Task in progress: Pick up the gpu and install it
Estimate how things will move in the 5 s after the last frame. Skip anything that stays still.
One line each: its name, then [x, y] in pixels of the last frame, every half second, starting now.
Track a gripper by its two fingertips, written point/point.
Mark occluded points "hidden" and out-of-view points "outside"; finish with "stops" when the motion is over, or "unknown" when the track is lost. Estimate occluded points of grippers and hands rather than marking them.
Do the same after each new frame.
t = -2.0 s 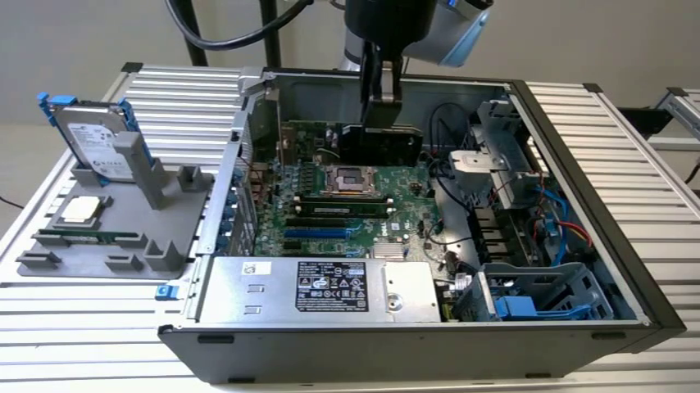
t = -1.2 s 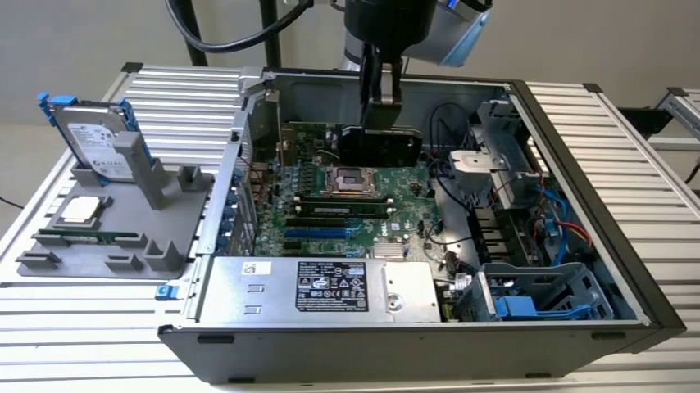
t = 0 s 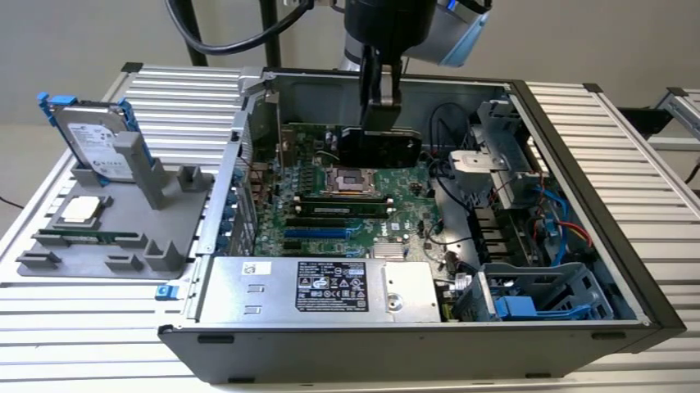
green graphics card with black cooler: [350, 147] [350, 150] [350, 153] [350, 155] [350, 157] [349, 159] [349, 161] [349, 164] [349, 166] stops
gripper: [366, 142]/[366, 142] [366, 145]/[366, 145] [366, 148]/[366, 148] [366, 150]/[366, 150] [366, 152]/[366, 152] [366, 154]/[366, 154] [365, 156]/[365, 156] [365, 159]/[365, 159] [365, 162]/[365, 162] stops

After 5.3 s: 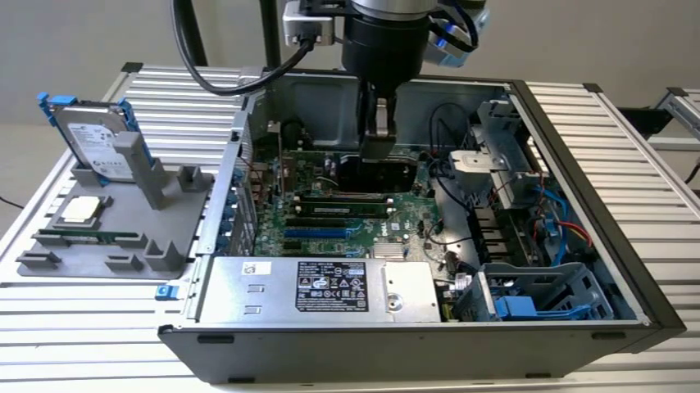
green graphics card with black cooler: [349, 171] [348, 175] [348, 178] [348, 181] [348, 183] [347, 187] [347, 188] [347, 189] [347, 190] [347, 193] [346, 197]
gripper: [364, 168]/[364, 168] [363, 171]/[363, 171] [363, 174]/[363, 174] [363, 177]/[363, 177] [362, 179]/[362, 179] [362, 182]/[362, 182] [361, 184]/[361, 184] [362, 184]/[362, 184] [361, 185]/[361, 185] [361, 188]/[361, 188] [360, 192]/[360, 192]

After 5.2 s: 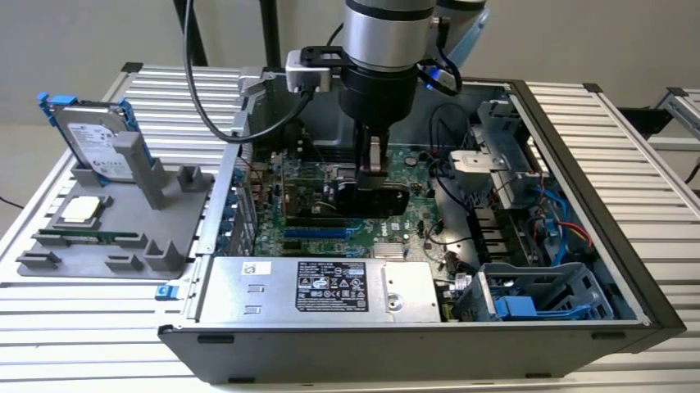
green graphics card with black cooler: [346, 199] [345, 201] [345, 203] [342, 205] [339, 207] [332, 209] [324, 210] [316, 211] [311, 212] stops
gripper: [360, 194]/[360, 194] [359, 195]/[359, 195] [358, 198]/[358, 198] [356, 201]/[356, 201] [353, 203]/[353, 203] [346, 205]/[346, 205] [338, 206]/[338, 206] [331, 208]/[331, 208] [326, 209]/[326, 209] stops

